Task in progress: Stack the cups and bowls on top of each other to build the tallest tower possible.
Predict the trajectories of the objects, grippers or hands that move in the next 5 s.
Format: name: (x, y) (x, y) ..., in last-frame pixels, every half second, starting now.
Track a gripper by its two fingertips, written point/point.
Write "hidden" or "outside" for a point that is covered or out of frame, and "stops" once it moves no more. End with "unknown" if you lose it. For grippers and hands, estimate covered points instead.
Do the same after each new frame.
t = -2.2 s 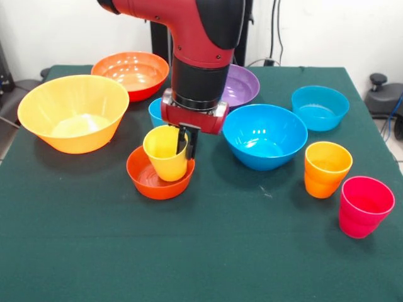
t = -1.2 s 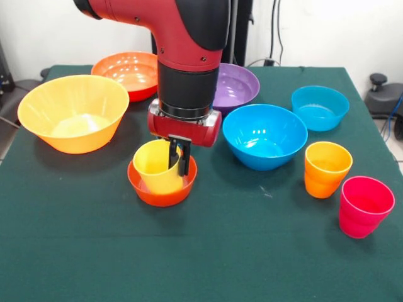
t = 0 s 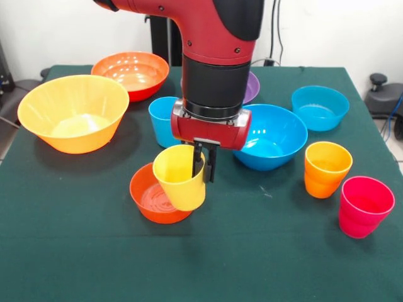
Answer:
yellow cup: (180, 177) (178, 176) (159, 176) (142, 171) (142, 166) (148, 165) (152, 167) (159, 168) (172, 172) (176, 177) (172, 192)
small orange bowl: (166, 192) (166, 192) (166, 192) (166, 192) (166, 192) (166, 192) (166, 192) (166, 192) (166, 192) (167, 193) (173, 198)
gripper: (205, 182)/(205, 182) (203, 182)/(203, 182) (185, 181)/(185, 181) (163, 178)/(163, 178) (162, 173)/(162, 173) (168, 172)/(168, 172) (173, 173)/(173, 173) (180, 173)/(180, 173) (193, 177)/(193, 177) (199, 181)/(199, 181) (196, 198)/(196, 198)

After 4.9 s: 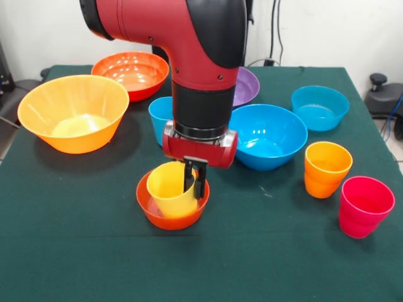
yellow cup: (173, 191) (169, 200) (169, 202) (169, 203) (168, 208) (167, 215) (167, 216) (167, 216) (170, 215) (175, 213) (175, 211)
small orange bowl: (173, 198) (175, 203) (176, 205) (177, 207) (178, 212) (179, 220) stops
gripper: (196, 199)/(196, 199) (194, 209)/(194, 209) (194, 210)/(194, 210) (194, 212)/(194, 212) (192, 221)/(192, 221) (191, 226)/(191, 226) (193, 225)/(193, 225) (194, 224)/(194, 224) (197, 222)/(197, 222) (202, 218)/(202, 218) (202, 214)/(202, 214)

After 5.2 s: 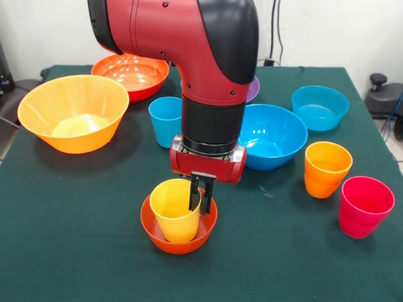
gripper: (202, 214)/(202, 214) (201, 213)/(201, 213) (213, 215)/(188, 210) (211, 213)/(186, 208) (212, 199)/(187, 193) (212, 182)/(187, 177) (199, 177)/(174, 171) (208, 156)/(182, 150) (226, 135)/(199, 130) (219, 118)/(194, 115) (213, 98)/(190, 96)

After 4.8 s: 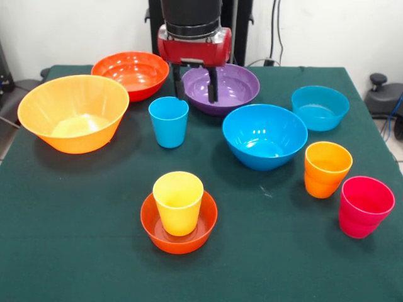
gripper: (211, 102)/(187, 100) (231, 97)/(208, 98) (266, 93)/(243, 97) (283, 91)/(261, 96) (291, 91)/(269, 96) (296, 89)/(273, 95) (299, 81)/(275, 87) (293, 76)/(269, 81) (249, 72)/(224, 73) (196, 78)/(173, 74) (158, 99)/(138, 92)

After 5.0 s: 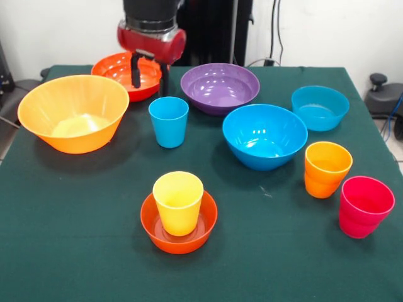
gripper: (164, 94)/(144, 87) (143, 110)/(125, 102) (133, 113)/(117, 105) (124, 115)/(108, 107) (116, 120)/(100, 112) (118, 121)/(102, 113) (118, 121)/(102, 113) (114, 118)/(98, 110) (107, 112)/(91, 104) stops

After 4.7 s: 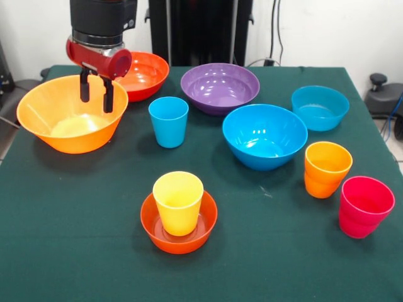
gripper: (106, 112)/(90, 104) (107, 112)/(91, 104) (113, 115)/(96, 107) (150, 115)/(129, 114) (203, 105)/(180, 109) (265, 85)/(242, 92) (286, 65)/(264, 72) (280, 52)/(257, 56) (269, 49)/(246, 51) (263, 57)/(240, 59) (248, 76)/(227, 78)

